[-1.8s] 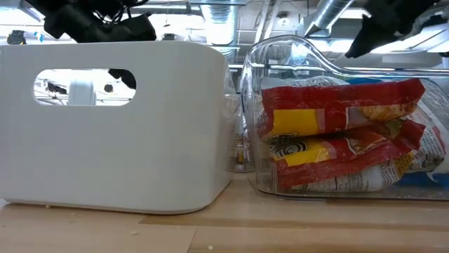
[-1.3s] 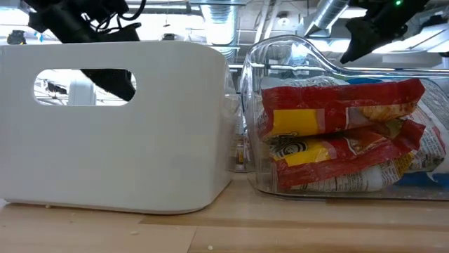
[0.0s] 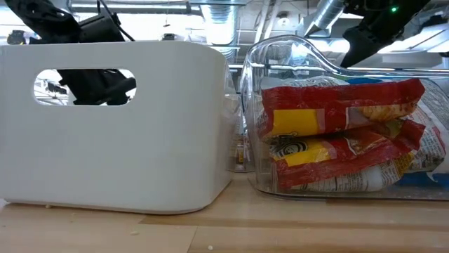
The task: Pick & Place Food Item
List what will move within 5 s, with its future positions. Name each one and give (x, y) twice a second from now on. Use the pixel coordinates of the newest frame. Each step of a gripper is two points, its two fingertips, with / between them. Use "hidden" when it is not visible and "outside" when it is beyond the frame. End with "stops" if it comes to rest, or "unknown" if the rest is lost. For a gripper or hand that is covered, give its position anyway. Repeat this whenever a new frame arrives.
robot's left gripper: (116, 139)/(128, 134) (109, 149)/(127, 140) (114, 164)/(129, 157) (108, 169)/(116, 165) (111, 168)/(112, 168) (100, 158)/(100, 158) (83, 155)/(87, 154) (80, 156)/(94, 151) (82, 164)/(92, 162) (79, 166)/(83, 165) (83, 163)/(84, 163)

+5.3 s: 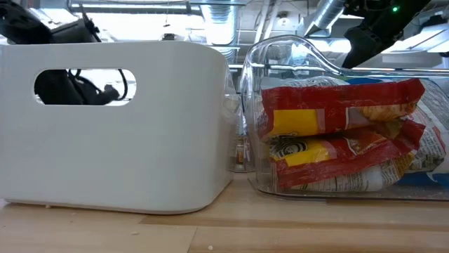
wooden utensil: hidden hidden (128, 20) (131, 19) (135, 19) (140, 18) (156, 31) (173, 44) (189, 56) hidden hidden
robot's left gripper: (94, 150)/(95, 149) (127, 112)/(127, 112) (139, 43)/(139, 42) outside outside outside (156, 30)/(155, 30) (163, 66)/(161, 66) (176, 74)/(168, 73) (183, 63)/(163, 61) (151, 6)/outside

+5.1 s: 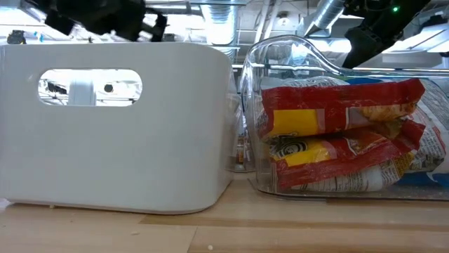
robot's left gripper: (143, 8)/outside (106, 90)/(106, 78) (37, 88)/(28, 79) (2, 143)/outside (19, 166)/outside (75, 161)/(72, 164) (76, 146)/(82, 147) outside outside (79, 140)/(79, 140) (108, 142)/(92, 149)

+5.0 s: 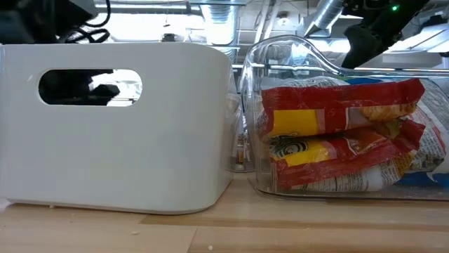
wooden spoon: hidden hidden hidden hidden hidden hidden (89, 55) (116, 25) (142, 15) (153, 15) (159, 18)
robot's left gripper: (108, 142)/(92, 149) (110, 151)/(97, 154) (109, 166)/(96, 170) (99, 172)/(91, 173) (87, 174)/(86, 174) (80, 138)/(80, 138) (85, 62)/(84, 62) (121, 7)/(120, 7) outside outside outside

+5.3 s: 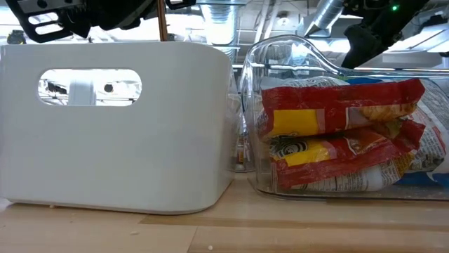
wooden spoon: (162, 20) (166, 34) (154, 40) (160, 42) (165, 45) (168, 46) hidden hidden hidden hidden hidden
robot's left gripper: outside (166, 15)/(164, 16) (153, 17)/(152, 17) (164, 57)/(163, 58) (161, 72)/(158, 72) (165, 71)/(154, 72) (179, 67)/(156, 69) outside (197, 3)/(201, 2) (224, 63)/(226, 63) (197, 126)/(198, 126)

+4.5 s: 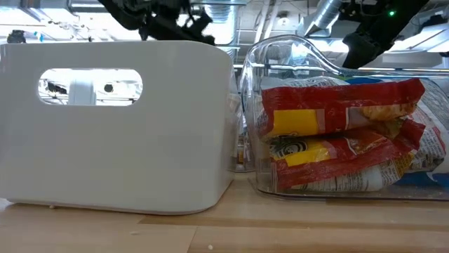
orange noodle packet: hidden hidden hidden hidden hidden hidden hidden hidden hidden (168, 62) (156, 22)
robot's left gripper: (224, 63)/(226, 63) (197, 126)/(198, 126) (180, 141)/(183, 138) (179, 146)/(184, 142) (178, 150)/(183, 145) (181, 153)/(187, 147) (188, 153)/(190, 150) (196, 128)/(196, 128) (186, 90)/(186, 90) (169, 51)/(169, 51) outside
robot's right gripper: (340, 75)/(346, 71) (341, 76)/(347, 72) (341, 76)/(347, 72) (341, 76)/(347, 72) (342, 77)/(348, 73) (342, 78)/(348, 74) (343, 78)/(348, 74) (341, 76)/(347, 72) (323, 62)/(329, 58) (289, 23)/(293, 23) (278, 9)/(279, 13)

